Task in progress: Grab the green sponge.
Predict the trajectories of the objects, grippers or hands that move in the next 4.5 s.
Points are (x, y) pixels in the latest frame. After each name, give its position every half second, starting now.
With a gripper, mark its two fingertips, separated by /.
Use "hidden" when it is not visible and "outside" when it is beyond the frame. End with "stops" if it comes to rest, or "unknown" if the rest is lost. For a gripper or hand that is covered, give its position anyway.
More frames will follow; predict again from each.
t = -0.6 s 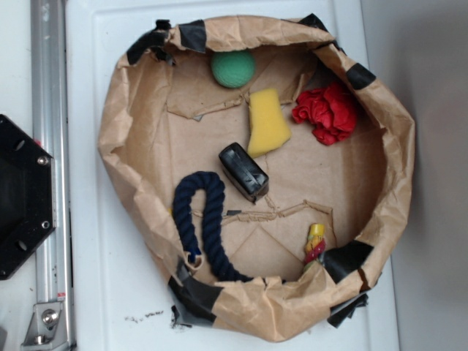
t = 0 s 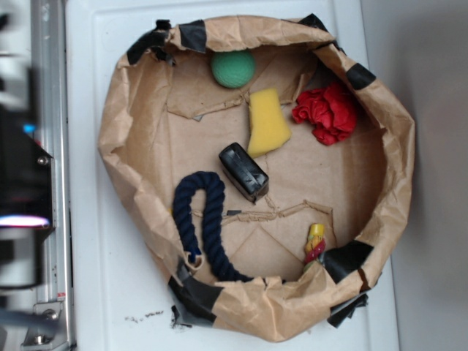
black box: (244, 172) (244, 172) (244, 172) (246, 172) (252, 169) (241, 182) (238, 186) stops
robot's right gripper: (17, 125)/(18, 249) (246, 123)/(216, 206) (285, 102)/(249, 166) (296, 84)/(259, 142) (315, 75)/(277, 132) (295, 87)/(254, 135) (274, 91)/(238, 132) (272, 99)/(251, 124) (277, 91)/(262, 120) (267, 92)/(268, 134)

